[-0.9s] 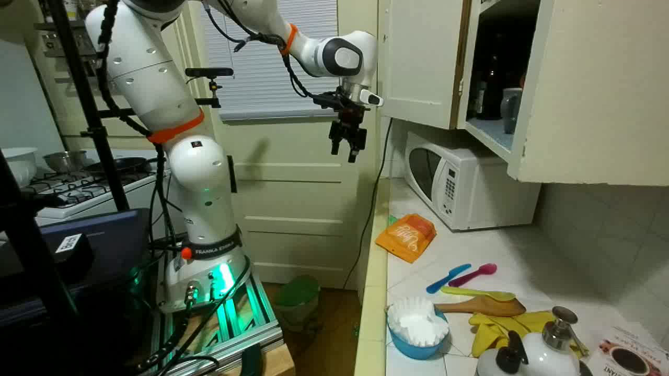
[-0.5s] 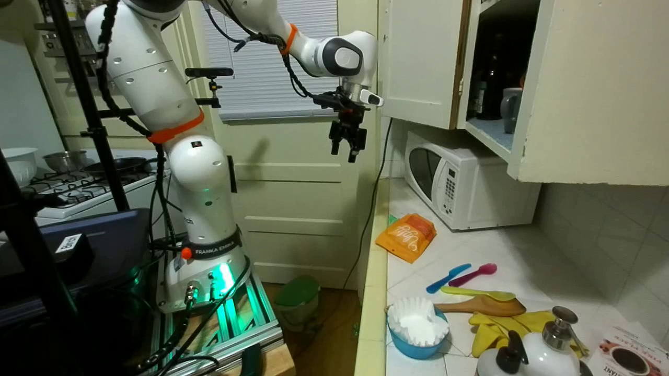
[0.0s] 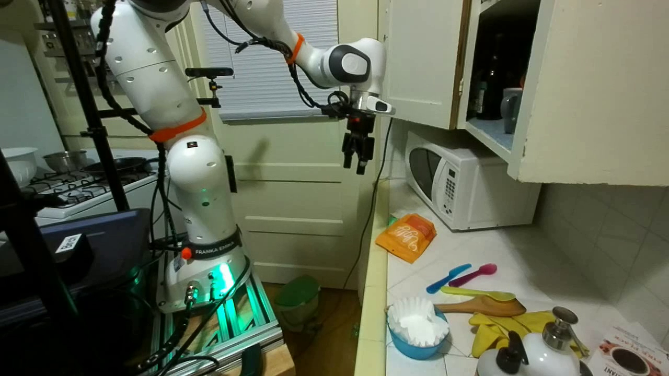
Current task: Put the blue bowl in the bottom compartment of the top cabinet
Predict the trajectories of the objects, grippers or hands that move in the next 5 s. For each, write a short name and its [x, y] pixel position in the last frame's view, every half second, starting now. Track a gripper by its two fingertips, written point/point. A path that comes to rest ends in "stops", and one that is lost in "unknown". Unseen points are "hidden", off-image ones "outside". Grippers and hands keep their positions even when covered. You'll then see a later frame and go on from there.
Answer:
blue bowl with coffee filters: [417, 330] [417, 330] [417, 330] [417, 330] [417, 330] [417, 330] [417, 330] [417, 330] [424, 333] [427, 298] [428, 248]
gripper: [361, 175]/[348, 170] [361, 216]/[356, 207] [361, 237]/[357, 228] [384, 242]/[366, 231] [404, 274]/[371, 260] [399, 288]/[366, 272] [403, 302]/[374, 284] [402, 312]/[388, 302] [403, 310]/[401, 309] [404, 301]/[402, 300] [390, 253]/[388, 253]

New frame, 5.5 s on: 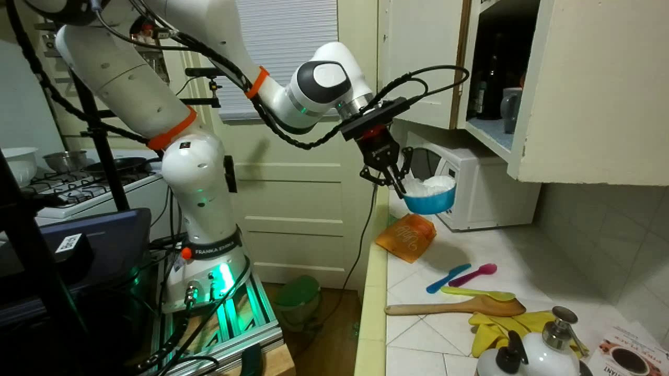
blue bowl with coffee filters: [429, 195] [422, 152] [419, 141] [444, 102] [464, 97] [467, 102] [474, 104] [482, 105] [486, 105] [485, 116] [484, 116]
gripper: [405, 197]/[404, 198] [401, 155]/[400, 156] [399, 146]/[398, 147] [423, 106]/[421, 107] [444, 105]/[443, 106] [450, 108]/[448, 109] [456, 109]/[455, 110] [465, 109]/[463, 111] [470, 108]/[469, 109] [477, 107]/[470, 114] [484, 95]/[465, 114]

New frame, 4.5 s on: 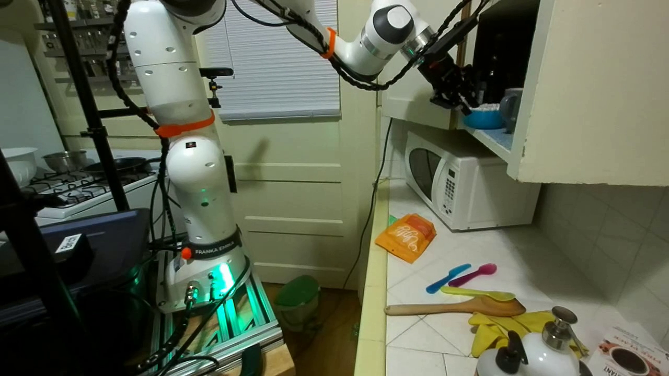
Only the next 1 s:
gripper: [476, 107]/[471, 113] [484, 96]/[466, 114] [480, 90]/[458, 113]

